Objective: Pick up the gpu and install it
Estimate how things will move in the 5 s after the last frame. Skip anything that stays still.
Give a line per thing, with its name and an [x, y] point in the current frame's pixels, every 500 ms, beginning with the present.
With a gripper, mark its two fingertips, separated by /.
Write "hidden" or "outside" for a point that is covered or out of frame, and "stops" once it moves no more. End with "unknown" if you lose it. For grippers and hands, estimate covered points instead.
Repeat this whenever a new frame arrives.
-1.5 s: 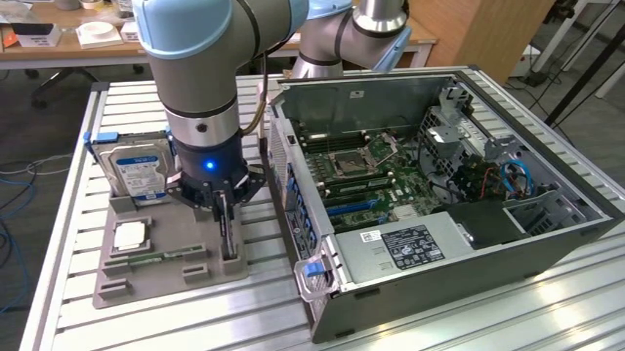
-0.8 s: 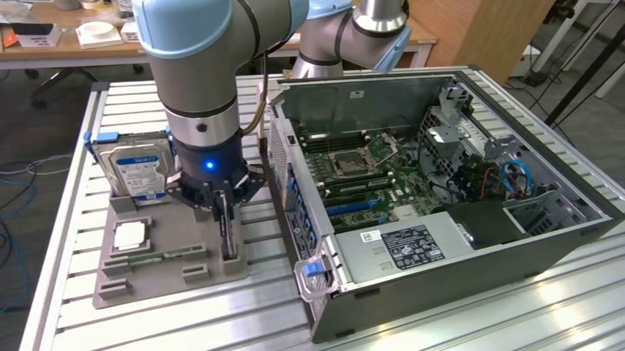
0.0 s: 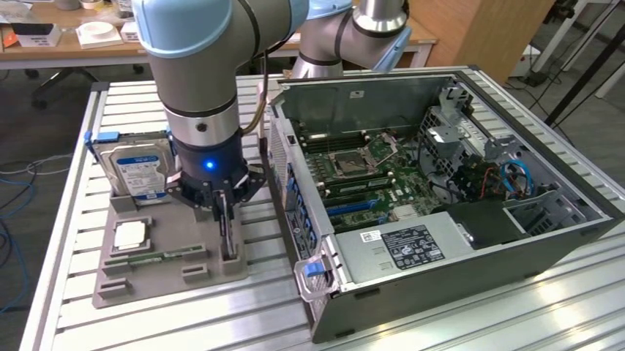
graphics card: [227, 222] [226, 222] [226, 221] [226, 220] [226, 219] [225, 217] [224, 215] [223, 211] [223, 208] stops
gripper: [230, 216]/[219, 218] [229, 215]/[218, 216] [229, 215]/[218, 216] [229, 215]/[218, 216] [229, 214]/[218, 215] [229, 212]/[218, 213] [229, 209]/[217, 210] [228, 206]/[217, 207] stops

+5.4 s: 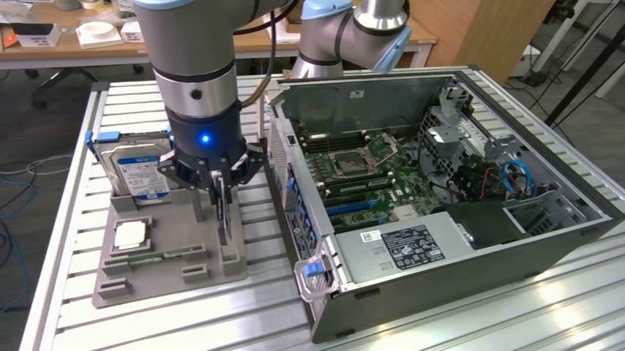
graphics card: [223, 206] [222, 204] [222, 202] [222, 200] [221, 199] [221, 198] [221, 197] [220, 195] [220, 193] stops
gripper: [227, 200]/[216, 202] [227, 199]/[216, 200] [227, 197]/[215, 199] [227, 195]/[215, 196] [227, 195]/[215, 196] [227, 194]/[215, 196] [226, 192]/[215, 194] [226, 189]/[214, 191] stops

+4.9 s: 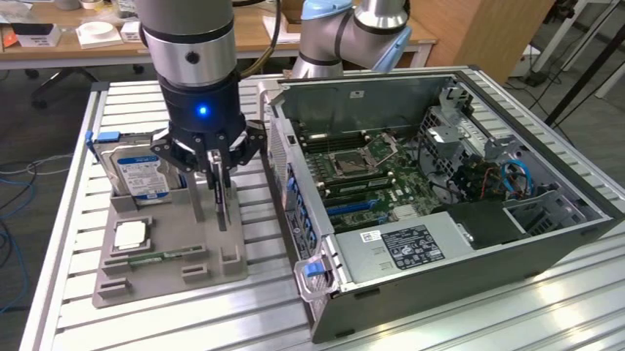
graphics card: [220, 190] [220, 189] [219, 187] [219, 184] [219, 181] [218, 177] [217, 173] [217, 168] [216, 164] [216, 160] [215, 157]
gripper: [226, 185]/[214, 186] [225, 184]/[214, 186] [225, 182]/[213, 183] [225, 179]/[213, 181] [224, 176]/[212, 177] [224, 172]/[212, 174] [224, 168]/[211, 170] [223, 164]/[210, 166] [222, 161]/[210, 162] [222, 157]/[209, 158] [222, 154]/[208, 155]

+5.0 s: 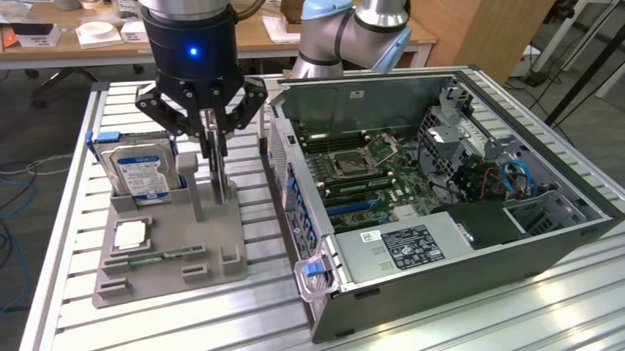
graphics card: [215, 157] [214, 153] [214, 149] [213, 144] [213, 140] [213, 140] [214, 140] [217, 139] [222, 139] [227, 138] [232, 137]
gripper: [222, 154]/[208, 155] [221, 150]/[208, 152] [221, 146]/[207, 148] [220, 142]/[207, 144] [220, 139]/[206, 141] [220, 139]/[206, 140] [220, 139]/[206, 140] [224, 139]/[210, 140] [228, 138]/[214, 140] [233, 138]/[220, 139] [238, 137]/[224, 139]

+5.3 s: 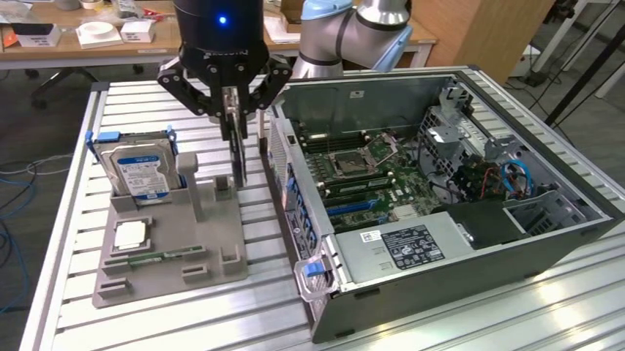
graphics card: [235, 137] [238, 135] [237, 131] [239, 130] [242, 130] [248, 129] [254, 128] [261, 128] [265, 127] [269, 127] [274, 126]
gripper: [241, 137]/[227, 138] [243, 136]/[230, 137] [243, 132]/[230, 133] [243, 132]/[230, 133] [246, 131]/[233, 132] [251, 131]/[237, 132] [256, 130]/[243, 131] [264, 129]/[250, 131] [272, 129]/[259, 130] stops

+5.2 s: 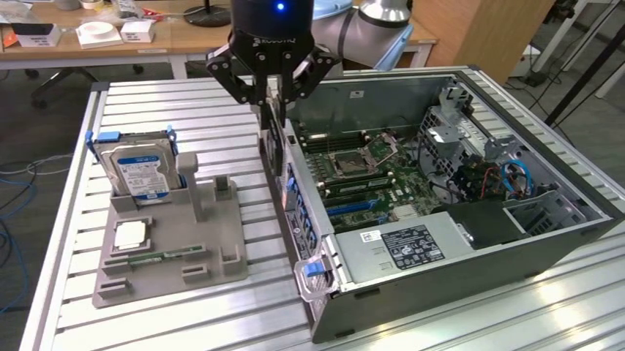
graphics card: [275, 126] [280, 125] [284, 125] [288, 125] [290, 125] [294, 124] [297, 124] stops
gripper: [277, 126]/[264, 128] [282, 126]/[269, 127] [286, 125]/[273, 126] [289, 125]/[276, 126] [291, 125]/[279, 126] [294, 124]/[282, 126] [297, 124]/[285, 125] stops

